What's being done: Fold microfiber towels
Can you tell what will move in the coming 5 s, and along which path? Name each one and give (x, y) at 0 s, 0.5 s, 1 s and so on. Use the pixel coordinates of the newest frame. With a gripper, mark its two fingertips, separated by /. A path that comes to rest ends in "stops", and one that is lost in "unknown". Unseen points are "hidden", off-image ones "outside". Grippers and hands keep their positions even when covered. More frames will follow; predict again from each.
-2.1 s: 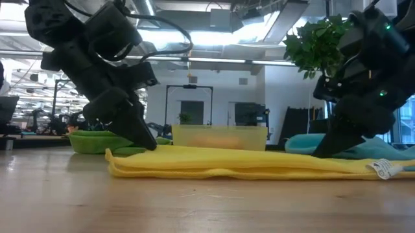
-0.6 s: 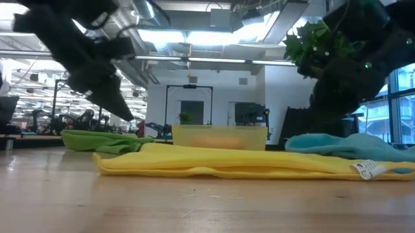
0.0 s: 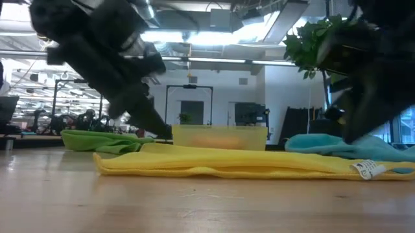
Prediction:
yellow microfiber towel: (244, 162) (241, 162) (227, 160) (225, 162) (221, 162) (223, 163) (220, 165) stops
robot's left gripper: (169, 135)/(170, 137) (159, 155)/(161, 157) (146, 162)/(144, 165) (116, 154)/(112, 156) (154, 118)/(152, 119) (142, 156)/(136, 159) (125, 146)/(111, 144) (136, 117)/(118, 117) (113, 130)/(91, 142) (126, 156)/(107, 171) (127, 157)/(110, 170)
robot's right gripper: (362, 133)/(351, 140) (397, 174)/(385, 178) (361, 178)/(356, 180) (333, 158)/(332, 156) (323, 154)/(323, 152) (320, 155)/(321, 153) (289, 147)/(290, 146) (274, 127)/(274, 127) (301, 120)/(298, 122) (302, 120)/(299, 121) (316, 111)/(309, 113)

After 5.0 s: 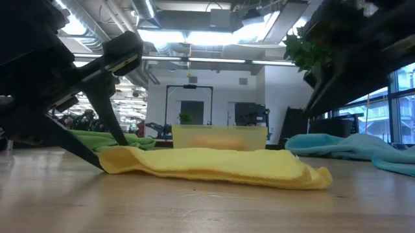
yellow microfiber towel: (217, 166) (221, 167) (221, 167) (221, 167) (214, 165) (207, 152) (196, 129) (192, 116) (199, 128) (198, 144) (192, 153)
robot's left gripper: (127, 157)/(110, 170) (119, 165)/(118, 165) (120, 167)/(120, 167) (119, 168)/(119, 168) (118, 168)/(118, 168) (104, 112)/(104, 112) (61, 60)/(61, 60) (54, 56)/(54, 56) (127, 74)/(127, 74) (144, 118)/(144, 118) (146, 144)/(146, 144)
robot's right gripper: (316, 111)/(309, 113) (352, 143)/(315, 140) (342, 209)/(280, 167) (327, 206)/(297, 181) (305, 189)/(303, 188) (339, 147)/(338, 147) (340, 28)/(340, 28) (310, 92)/(310, 92) (276, 94)/(276, 94) (255, 119)/(255, 119) (256, 143)/(256, 143)

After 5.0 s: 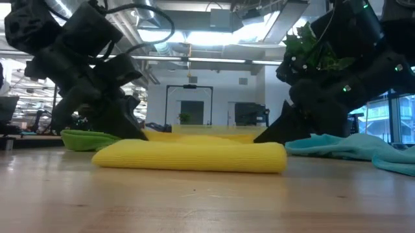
yellow microfiber towel: (192, 153) (193, 157) (193, 157) (193, 157) (193, 157) (193, 157) (206, 158) (224, 159) stops
robot's left gripper: (146, 144)/(146, 144) (162, 128)/(160, 130) (162, 136)/(159, 138) (162, 150)/(159, 154) (169, 86)/(165, 83) (114, 161)/(98, 165) (138, 161)/(131, 166) (155, 146)/(154, 152) (168, 126)/(167, 130) (150, 95)/(132, 103) (181, 127)/(150, 159)
robot's right gripper: (256, 143)/(256, 143) (256, 141)/(259, 140) (247, 135)/(249, 135) (248, 155)/(251, 155) (251, 127)/(253, 128) (254, 145)/(257, 145) (271, 159)/(271, 158) (314, 156)/(309, 159) (311, 142)/(303, 142) (304, 142)/(297, 142) (304, 143)/(298, 142)

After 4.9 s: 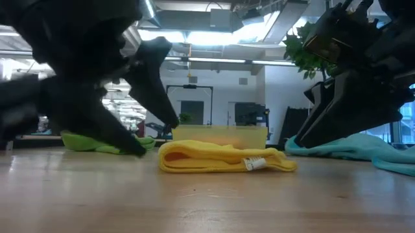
yellow microfiber towel: (223, 158) (223, 158) (224, 157) (227, 157) (218, 155) (202, 145) (205, 141) (209, 139) (213, 136) (213, 136) (209, 140)
robot's left gripper: (174, 126)/(143, 152) (182, 146)/(152, 181) (185, 154)/(161, 181) (175, 169)/(173, 172) (166, 159)/(166, 159) (149, 133)/(149, 133) (163, 125)/(163, 125) (169, 116)/(169, 116) (165, 118)/(165, 118) (165, 119)/(165, 119) (151, 122)/(151, 122)
robot's right gripper: (304, 143)/(298, 142) (304, 143)/(298, 142) (304, 142)/(297, 142) (301, 139)/(294, 137) (318, 129)/(291, 122) (304, 142)/(268, 121) (255, 167)/(236, 129) (254, 158)/(246, 124) (259, 157)/(251, 134) (266, 167)/(255, 144) (263, 165)/(262, 164)

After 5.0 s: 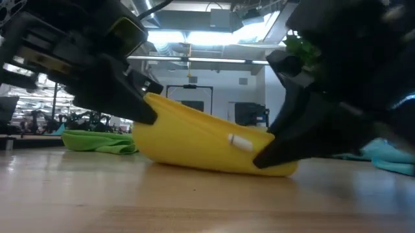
yellow microfiber towel: (209, 140) (187, 123) (171, 108) (154, 131) (154, 143) (161, 159) (162, 170) (158, 170) (161, 172) (169, 173) (172, 170)
robot's left gripper: (151, 122)/(151, 122) (107, 85)/(107, 85) (93, 84)/(93, 84) (77, 42)/(77, 42) (111, 109)/(111, 109) (87, 131)/(87, 131) (84, 146)/(84, 146) (98, 78)/(98, 78) (92, 83)/(92, 83) (146, 159)/(146, 159) (142, 160)/(142, 160)
robot's right gripper: (263, 165)/(262, 164) (237, 127)/(237, 126) (222, 92)/(222, 92) (221, 60)/(220, 61) (232, 108)/(232, 109) (233, 149)/(232, 149) (243, 169)/(242, 170) (232, 120)/(226, 130) (235, 90)/(224, 105) (241, 162)/(240, 162) (239, 130)/(235, 133)

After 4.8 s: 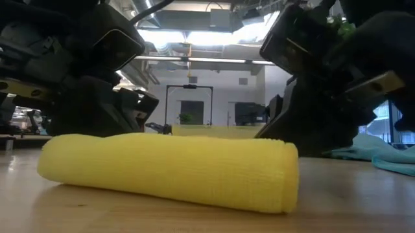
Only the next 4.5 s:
yellow microfiber towel: (172, 170) (171, 170) (175, 172) (172, 166) (173, 163) (174, 160) (175, 160) (178, 160) (178, 152) (183, 146)
robot's left gripper: (142, 160)/(142, 160) (142, 160)/(142, 160) (151, 157)/(151, 157) (167, 93)/(162, 93) (117, 109)/(88, 125) (137, 132)/(98, 162) (148, 144)/(114, 181) (141, 162)/(123, 181) (138, 167)/(137, 167) (151, 150)/(151, 150)
robot's right gripper: (238, 162)/(237, 162) (240, 82)/(230, 97) (261, 163)/(247, 167) (244, 196)/(237, 196) (222, 189)/(220, 190) (223, 190)/(221, 191) (224, 190)/(222, 192) (224, 191)/(222, 192) (233, 108)/(227, 114) (265, 99)/(242, 100)

